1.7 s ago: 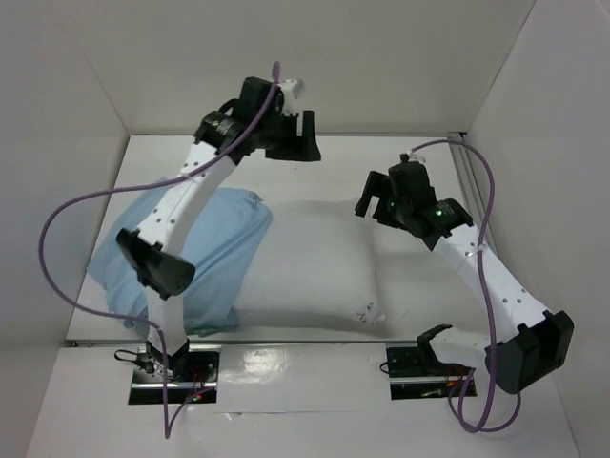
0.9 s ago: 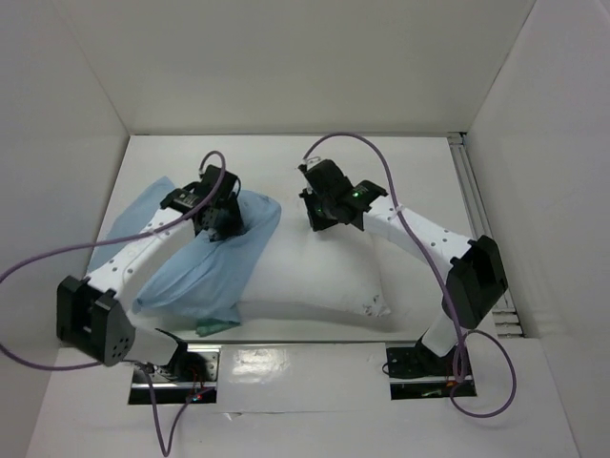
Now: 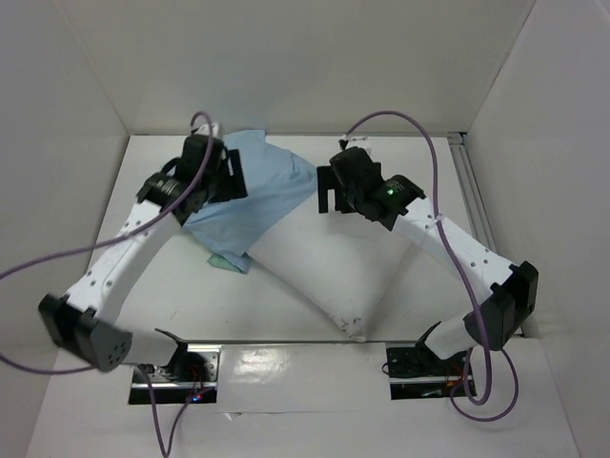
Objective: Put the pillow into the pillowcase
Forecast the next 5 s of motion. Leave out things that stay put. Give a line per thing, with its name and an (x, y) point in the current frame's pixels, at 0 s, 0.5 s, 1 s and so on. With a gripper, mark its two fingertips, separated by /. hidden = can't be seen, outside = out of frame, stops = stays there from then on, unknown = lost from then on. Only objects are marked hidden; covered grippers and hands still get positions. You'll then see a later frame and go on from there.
white pillow: (295, 230) (295, 230) (295, 230) (295, 230) (294, 167) (294, 195) (303, 184) (309, 184) (303, 232) stops
light blue pillowcase: (235, 194) (235, 194) (235, 194) (236, 190) (236, 151) (234, 179) (251, 171) (261, 170) (248, 204) stops
robot's left gripper: (220, 191)/(247, 187) (225, 280)/(248, 272) (233, 269)/(252, 262) (245, 249)/(245, 249) (266, 200)/(266, 200) (301, 188)/(301, 188) (296, 224)/(296, 224) (304, 207)/(304, 207) (268, 194)/(277, 197) (279, 182)/(305, 193) (274, 182)/(293, 192)
robot's right gripper: (324, 201)/(359, 198) (312, 189)/(347, 183) (310, 203)/(345, 193) (294, 238)/(324, 220) (311, 180)/(311, 180) (309, 166)/(309, 166) (310, 187)/(310, 187) (326, 169)/(326, 169) (283, 201)/(315, 199) (383, 201)/(410, 220) (376, 233)/(397, 257)

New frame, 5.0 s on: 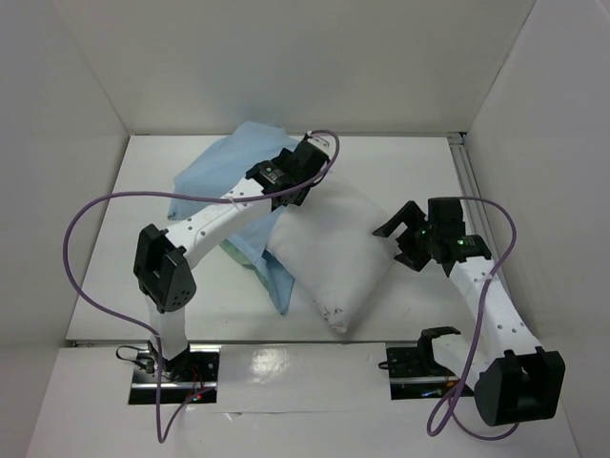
white pillow: (303, 232) (303, 232) (303, 232) (286, 225) (288, 195) (259, 224) (240, 227) (238, 227) (228, 224) (218, 219) (214, 204)
light blue pillowcase: (248, 204) (248, 204) (247, 204) (241, 193) (242, 188) (232, 190) (212, 184) (210, 183) (213, 179) (216, 175) (215, 166)
robot's left gripper: (274, 181)/(291, 190) (281, 186)/(305, 200) (268, 187)/(286, 194) (286, 184)/(286, 184) (331, 168)/(331, 168) (302, 198)/(319, 201) (267, 192)/(289, 195) (258, 203)/(281, 205) (244, 233)/(277, 237) (244, 251)/(263, 253) (228, 204)/(228, 204)
robot's right gripper: (375, 233)/(395, 256) (373, 234)/(392, 258) (372, 235)/(392, 258) (346, 244)/(357, 253) (341, 173)/(341, 173) (322, 248)/(322, 248) (269, 269)/(294, 262) (345, 221)/(355, 223) (294, 254)/(294, 254) (311, 242)/(334, 241) (283, 226)/(309, 217)

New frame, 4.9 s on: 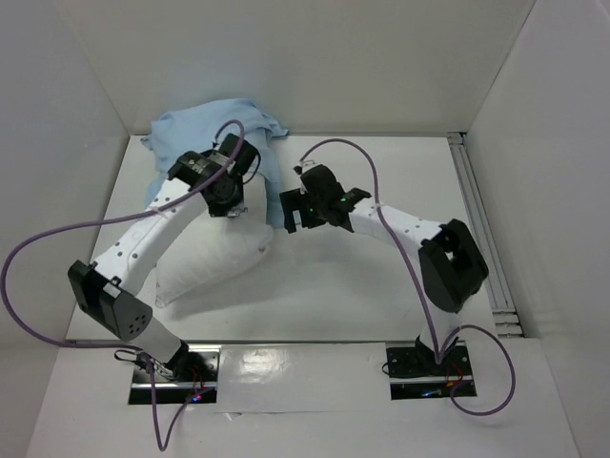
white pillow: (214, 204) (213, 204) (212, 204) (221, 204) (248, 200) (278, 197) (304, 199) (330, 209) (344, 207) (358, 205) (367, 204)
light blue pillowcase: (214, 166) (217, 168) (218, 169) (229, 168) (275, 176) (321, 189) (343, 199) (363, 190) (368, 186) (372, 182) (375, 180)
robot's left gripper: (231, 215)/(231, 215) (223, 206)/(223, 206) (221, 207)/(221, 207) (226, 218)/(226, 218) (225, 192)/(225, 192) (256, 203)/(256, 203) (286, 196)/(286, 196) (279, 217)/(311, 220) (233, 211)/(261, 205) (254, 232)/(279, 229) (254, 226)/(281, 226)
robot's right gripper: (286, 226)/(314, 218) (271, 211)/(296, 199) (267, 195)/(292, 185) (282, 197)/(282, 197) (285, 207)/(285, 207) (278, 215)/(278, 215) (309, 267)/(312, 265) (324, 240)/(356, 237) (323, 244)/(344, 242) (345, 203)/(382, 206) (325, 225)/(343, 226)

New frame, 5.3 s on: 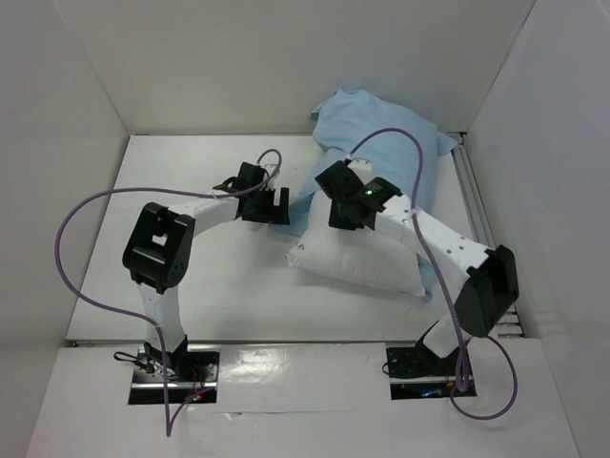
white pillow: (367, 204) (368, 201) (367, 197) (344, 189) (326, 187) (308, 202) (306, 203) (305, 202) (251, 238) (257, 240) (231, 240)
light blue pillowcase: (375, 180) (374, 179) (370, 180) (338, 194) (321, 201) (308, 213) (306, 215) (307, 217) (249, 247) (246, 247) (221, 249)
robot's left gripper: (263, 220)/(288, 222) (275, 215)/(297, 218) (302, 228)/(302, 228) (275, 237)/(275, 237) (271, 243)/(271, 243) (249, 244)/(258, 256) (260, 197)/(288, 200) (289, 199)/(289, 199) (261, 229)/(277, 230) (280, 190)/(306, 197) (295, 210)/(322, 223)
robot's right gripper: (342, 222)/(342, 222) (353, 215)/(353, 215) (348, 197)/(348, 197) (329, 194)/(329, 194) (318, 144)/(318, 144) (279, 216)/(299, 213) (327, 225)/(362, 230) (343, 265)/(343, 265) (343, 196)/(359, 198) (374, 194)/(390, 201) (325, 227)/(343, 234)

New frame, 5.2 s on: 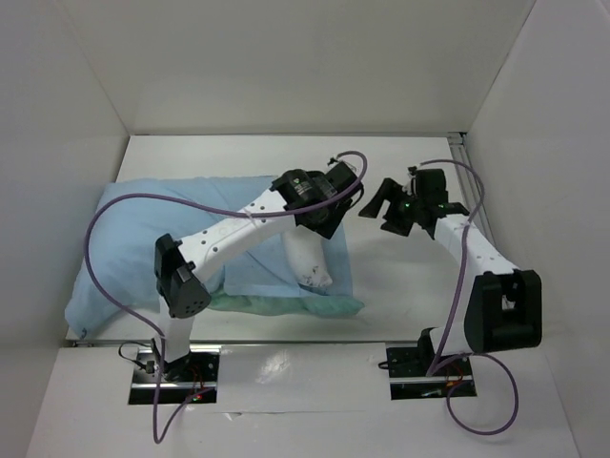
white pillow: (219, 239) (214, 240) (210, 224) (205, 222) (198, 220) (195, 223) (193, 221) (194, 215) (201, 216) (210, 213) (214, 206)
light blue pillowcase: (210, 250) (205, 250) (202, 243) (195, 244) (188, 244) (185, 245) (183, 242) (182, 239) (188, 239) (203, 231) (213, 220)
robot's left gripper: (293, 211)/(320, 226) (297, 227)/(297, 227) (252, 179)/(252, 179) (257, 197)/(257, 197) (251, 194)/(251, 194) (246, 203)/(246, 203) (234, 186)/(234, 186) (230, 185)/(230, 185) (236, 199)/(236, 199) (242, 205)/(242, 205) (251, 215)/(251, 215)
robot's right gripper: (359, 214)/(380, 226) (372, 225)/(393, 240) (331, 206)/(347, 210) (279, 220)/(296, 220) (275, 236)/(276, 236) (306, 204)/(306, 204) (279, 225)/(287, 225) (243, 213)/(264, 212) (279, 220)/(279, 220) (316, 215)/(317, 215) (337, 217)/(337, 217)

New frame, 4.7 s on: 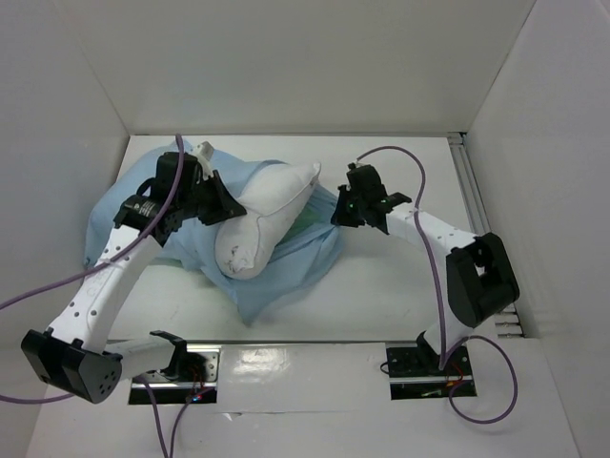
white pillow: (208, 210) (220, 202) (219, 202) (219, 202) (219, 202) (218, 202) (227, 200) (235, 202) (239, 203) (245, 206) (247, 207)
light blue pillowcase: (208, 224) (218, 216) (218, 216) (218, 216) (218, 216) (218, 216) (221, 211) (224, 210) (225, 210) (231, 210) (235, 209)
robot's left gripper: (242, 210)/(242, 210) (257, 217)/(257, 217) (267, 215)/(267, 215) (268, 214)/(268, 214) (268, 213)/(268, 213) (266, 213)/(266, 213) (272, 225)/(272, 225) (292, 190)/(320, 197) (309, 188)/(324, 192) (315, 207)/(315, 207) (321, 215)/(321, 215)
robot's right gripper: (334, 220)/(335, 220) (338, 210)/(338, 210) (327, 209)/(351, 217) (314, 224)/(332, 230) (309, 228)/(327, 233) (321, 228)/(321, 228) (340, 191)/(340, 191) (331, 187)/(331, 187) (331, 192)/(331, 192) (343, 194)/(343, 194) (349, 183)/(349, 183)

